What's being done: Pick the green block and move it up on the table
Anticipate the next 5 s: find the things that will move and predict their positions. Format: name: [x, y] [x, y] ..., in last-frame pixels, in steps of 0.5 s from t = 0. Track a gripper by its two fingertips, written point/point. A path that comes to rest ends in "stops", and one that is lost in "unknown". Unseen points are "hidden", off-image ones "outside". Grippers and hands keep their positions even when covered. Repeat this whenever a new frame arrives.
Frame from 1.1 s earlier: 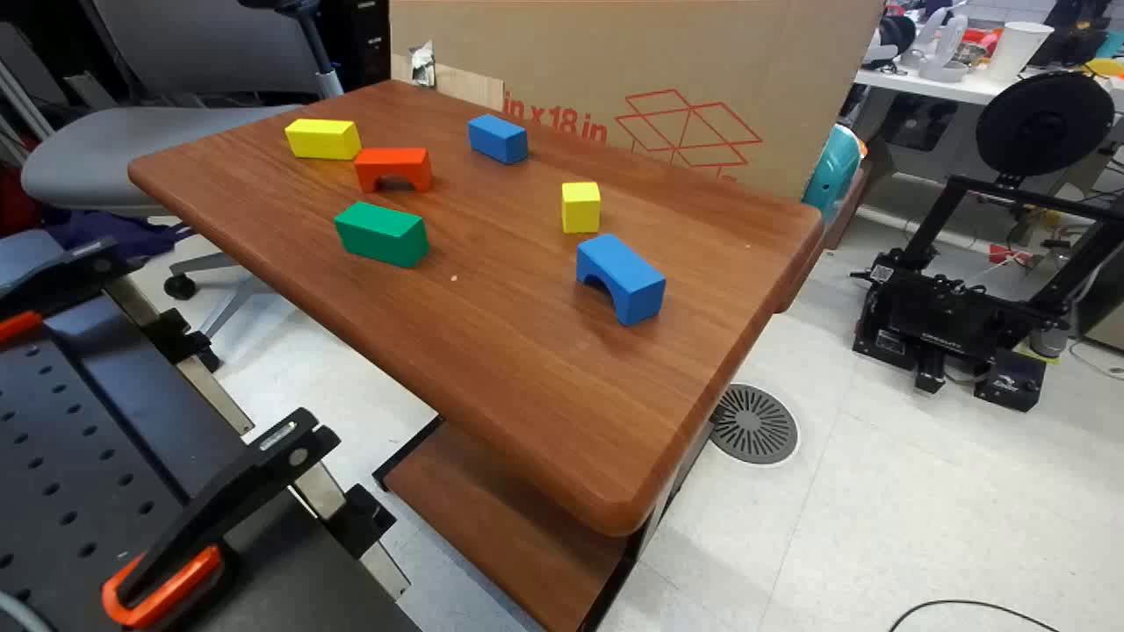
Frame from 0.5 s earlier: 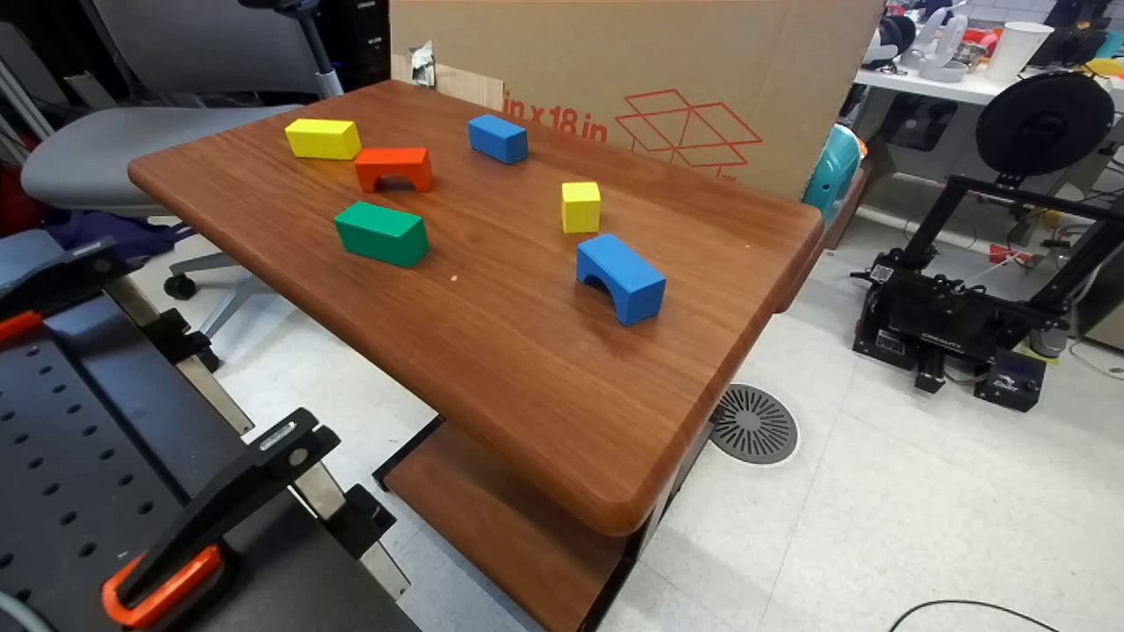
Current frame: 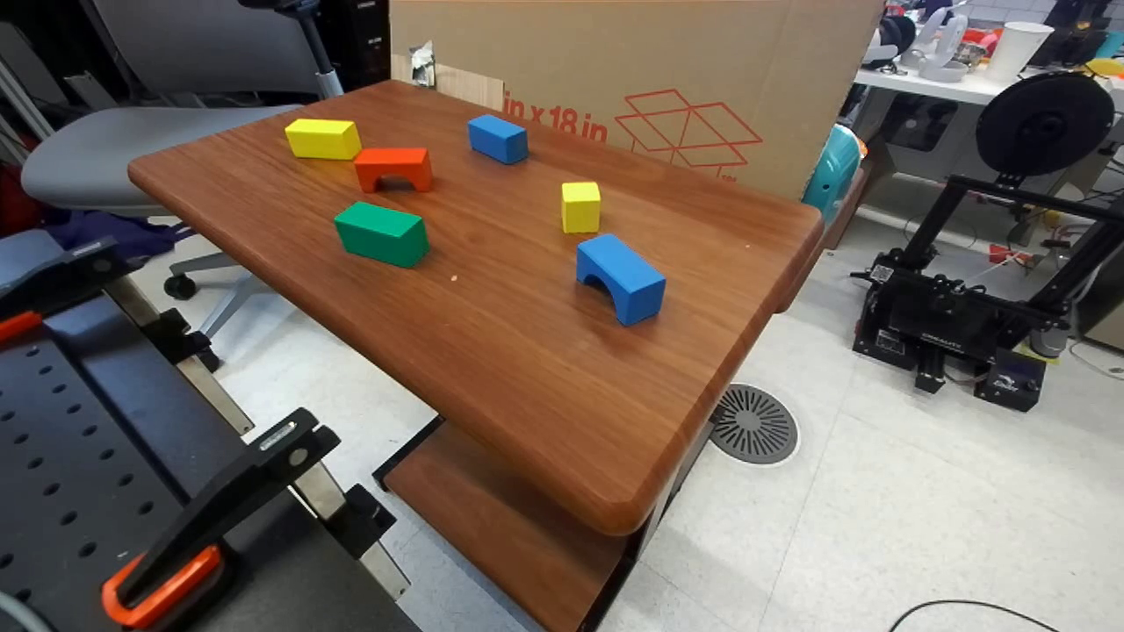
black robot gripper: outside outside outside [235, 86]/[363, 92] [297, 167]/[414, 179] [314, 221]/[424, 236] [332, 234]/[428, 250] [346, 228]/[427, 246] outside outside outside

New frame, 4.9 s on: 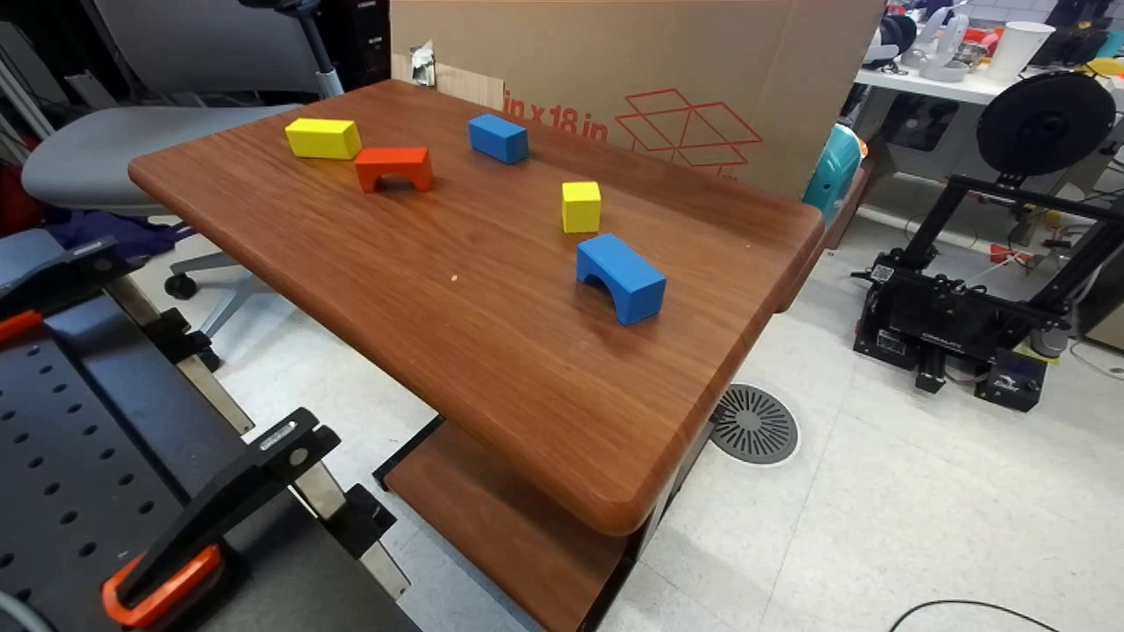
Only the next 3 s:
green block: hidden [676, 35] [650, 121] [647, 147] [645, 165] stops
black robot gripper: outside [630, 42]/[721, 65] [616, 119]/[687, 146] [616, 143]/[681, 169] [614, 156]/[682, 184] [599, 116]/[683, 143] [575, 42]/[682, 69]

